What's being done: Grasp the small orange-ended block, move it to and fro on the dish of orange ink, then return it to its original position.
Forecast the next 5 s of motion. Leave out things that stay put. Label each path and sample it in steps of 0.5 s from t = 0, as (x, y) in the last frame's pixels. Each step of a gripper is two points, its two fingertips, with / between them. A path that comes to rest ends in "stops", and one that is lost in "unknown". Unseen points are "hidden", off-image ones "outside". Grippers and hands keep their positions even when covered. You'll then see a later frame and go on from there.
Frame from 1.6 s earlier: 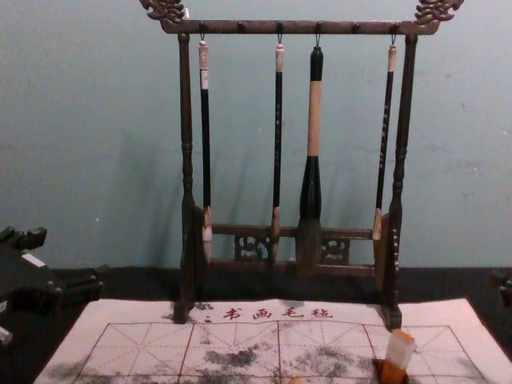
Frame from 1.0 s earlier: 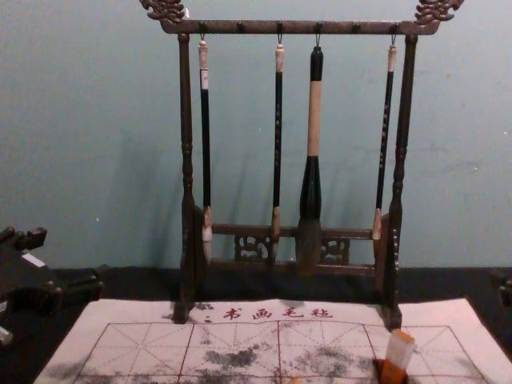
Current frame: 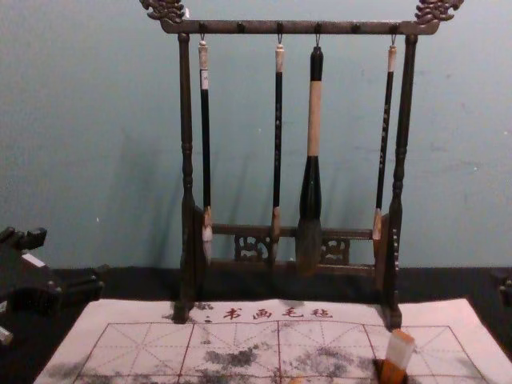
orange ink block with white band: (396, 364) (396, 364) (396, 364) (396, 364) (396, 364) (396, 364) (396, 364) (396, 364) (395, 360) (392, 327) (359, 295)
robot's right gripper: (497, 276)/outside (489, 295)/outside outside/(486, 347) (384, 360)/(434, 329) (368, 354)/(418, 325) (365, 362)/(414, 331) (368, 358)/(409, 333) (381, 350)/(399, 339) (389, 347)/(396, 343) (388, 308)/(395, 304) (355, 263)/(361, 258)

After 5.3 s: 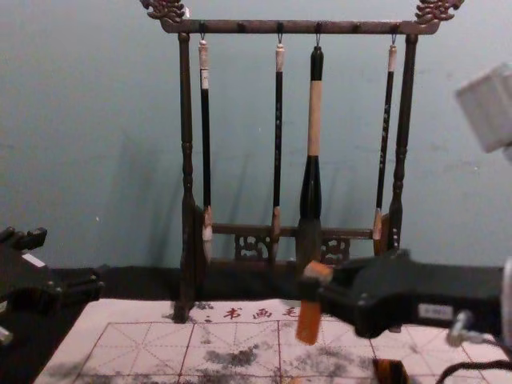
orange ink block with white band: (313, 303) (296, 334) (280, 366) (282, 371) (299, 372) (280, 376) (260, 379) (279, 367) (271, 372) (264, 376) (261, 380)
robot's right gripper: (305, 282)/(311, 277) (278, 330)/(283, 323) (270, 350)/(275, 343) (272, 356)/(277, 350) (289, 357)/(294, 350) (278, 373)/(283, 365) (249, 371)/(255, 364) (269, 351)/(274, 345) (296, 362)/(301, 355) (266, 382)/(271, 375) (249, 367)/(254, 360)

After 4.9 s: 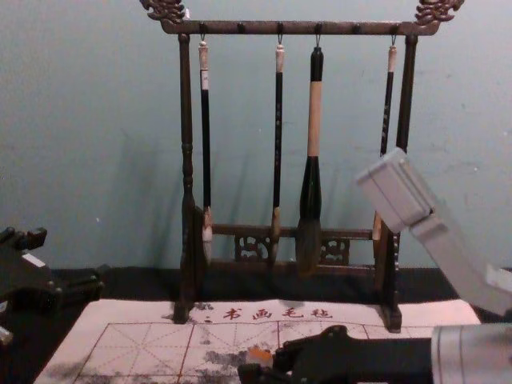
orange ink block with white band: (258, 380) (276, 380) (294, 381) (282, 381) (270, 375) (286, 364) (289, 339) (306, 277) (354, 240) (389, 290) (410, 328)
robot's right gripper: (247, 372)/(253, 365) (274, 352)/(280, 346) (297, 362)/(302, 355) (269, 380)/(274, 373) (253, 363)/(258, 356) (279, 349)/(284, 343) (276, 341)/(281, 335) (296, 239)/(302, 235) (348, 215)/(354, 211) (396, 273)/(402, 268) (402, 306)/(409, 301)

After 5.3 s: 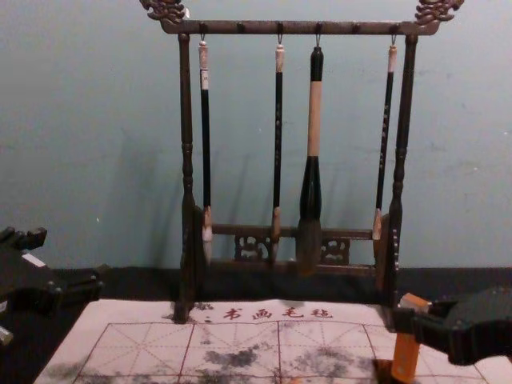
orange ink block with white band: (409, 338) (404, 345) (396, 356) (393, 367) (391, 368) (390, 369) (390, 372) (393, 372) (402, 372) (408, 373) (408, 374)
robot's right gripper: (400, 314)/(407, 310) (396, 321)/(402, 316) (387, 334)/(394, 330) (385, 353)/(391, 348) (385, 349)/(391, 344) (383, 357)/(389, 351) (383, 358)/(389, 352) (374, 362)/(392, 347) (362, 373)/(402, 338) (359, 376)/(406, 335) (421, 257)/(483, 227)

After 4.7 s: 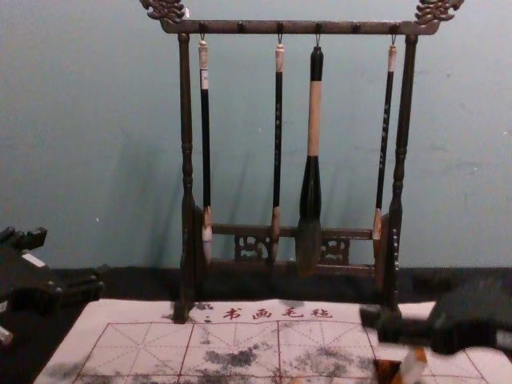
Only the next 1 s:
robot's right gripper: (366, 312)/(417, 275) (452, 285)/outside (454, 315)/outside

